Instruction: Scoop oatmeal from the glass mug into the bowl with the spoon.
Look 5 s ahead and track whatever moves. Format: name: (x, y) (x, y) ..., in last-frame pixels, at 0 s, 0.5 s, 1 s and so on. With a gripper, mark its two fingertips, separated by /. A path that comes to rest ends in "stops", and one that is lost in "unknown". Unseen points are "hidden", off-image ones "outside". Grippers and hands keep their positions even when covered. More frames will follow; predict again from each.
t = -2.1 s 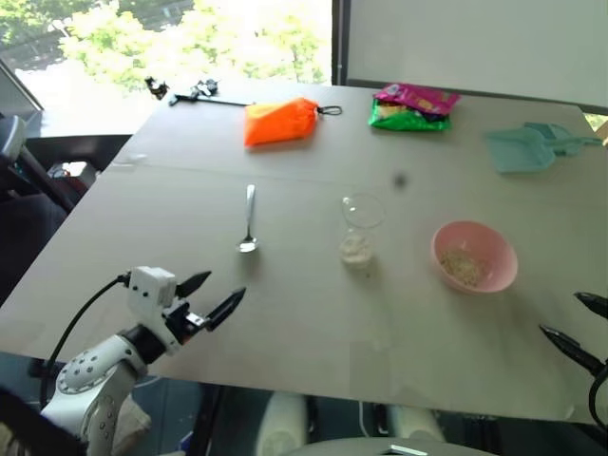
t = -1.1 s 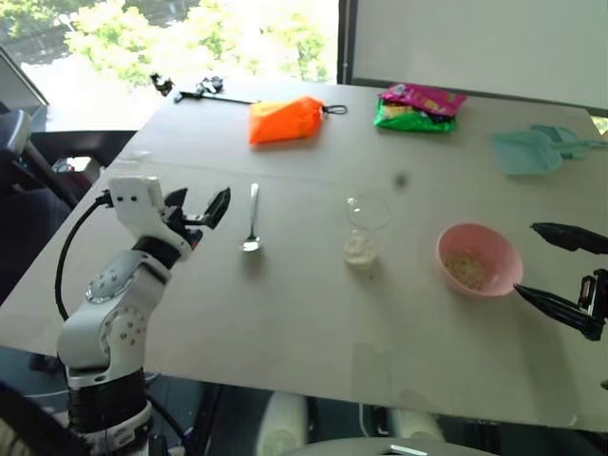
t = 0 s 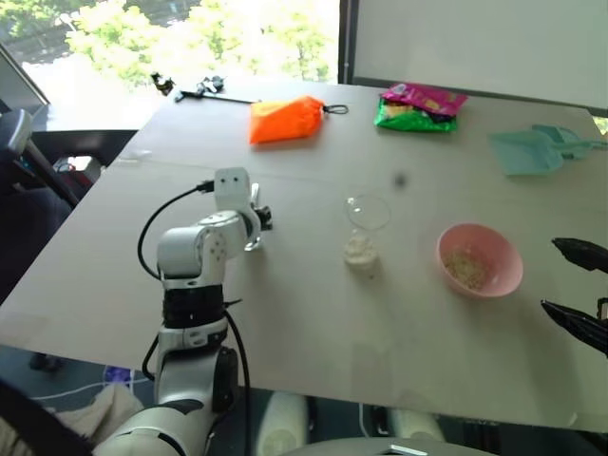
metal spoon: (252, 219) (253, 196) (272, 104) (330, 106) (340, 115) (402, 109) (464, 104) (460, 106) (428, 107) (395, 123) (363, 151)
glass mug with oatmeal: (364, 230) (364, 230) (364, 230) (364, 230) (364, 230) (364, 230) (364, 230) (359, 213) (352, 184) (348, 164) (346, 163)
left gripper: (239, 211)/(267, 208) (249, 190)/(256, 189) (270, 100)/(277, 100) (328, 102)/(335, 108) (339, 112)/(345, 119) (338, 148)/(345, 160) (337, 183)/(346, 201) (340, 177)/(350, 191) (331, 153)/(337, 162) (327, 132)/(331, 138) (322, 130)/(326, 136)
right gripper: (541, 302)/(552, 240) (528, 262)/(546, 211) (471, 122)/(498, 95) (359, 79)/(375, 77) (353, 78)/(361, 76) (423, 76)/(429, 73) (492, 74)/(497, 70) (488, 75)/(493, 70) (453, 71)/(459, 67) (408, 92)/(414, 89) (358, 132)/(364, 128)

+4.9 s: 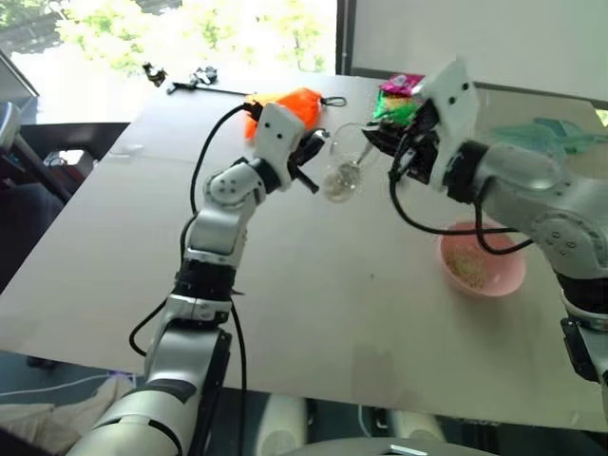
metal spoon: (367, 150) (349, 157) (361, 143) (366, 136) (371, 137) (385, 141) (399, 146) (425, 150) (478, 152) (510, 158) (533, 170)
glass mug with oatmeal: (347, 162) (342, 163) (344, 165) (345, 167) (345, 171) (353, 178) (361, 185) (377, 189) (413, 193) (430, 196) (435, 199)
left gripper: (323, 130)/(327, 137) (320, 127)/(324, 135) (320, 131)/(323, 138) (321, 135)/(325, 141) (321, 139)/(325, 146) (329, 146)/(333, 153) (338, 153)/(342, 159) (357, 156)/(360, 162) (396, 155)/(400, 162) (413, 159)/(417, 165) (421, 162)/(424, 168)
right gripper: (362, 131)/(368, 127) (342, 137)/(349, 132) (364, 111)/(370, 109) (372, 104)/(378, 101) (378, 103)/(384, 100) (399, 109)/(404, 105) (419, 114)/(425, 110) (449, 121)/(455, 117) (506, 129)/(512, 124) (549, 137)/(554, 131) (582, 151)/(587, 145)

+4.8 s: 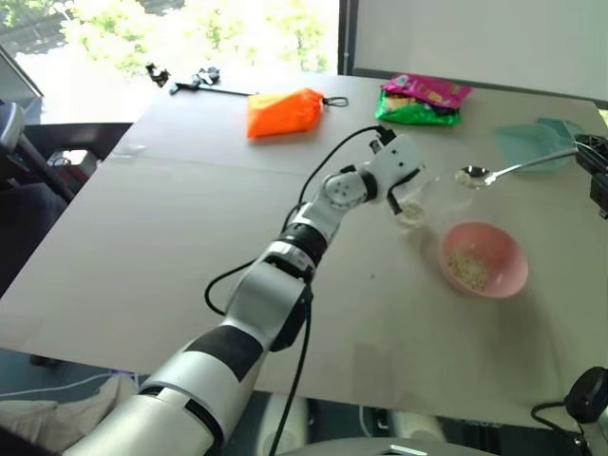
metal spoon: (527, 163) (541, 181) (543, 200) (535, 212) (494, 195) (432, 157) (386, 122) (392, 130) (367, 169) (318, 188) (283, 195)
glass mug with oatmeal: (434, 199) (437, 199) (436, 194) (431, 184) (415, 180) (391, 181) (363, 184) (348, 185) (345, 187) (312, 192) (276, 200)
left gripper: (419, 162)/(423, 168) (423, 162)/(427, 167) (422, 158)/(426, 163) (416, 147)/(420, 153) (395, 148)/(399, 154) (364, 155)/(369, 161) (333, 163)/(338, 168) (320, 163)/(323, 169) (316, 166)/(320, 171) (281, 174)/(287, 179) (247, 184)/(254, 189)
right gripper: (574, 143)/(579, 138) (596, 163)/(599, 157) outside (537, 185)/(544, 180) (503, 163)/(511, 157) (447, 125)/(454, 121) (410, 88)/(417, 84) (414, 94)/(421, 90) (380, 132)/(403, 116) (407, 219)/(441, 185) (457, 296)/(492, 249)

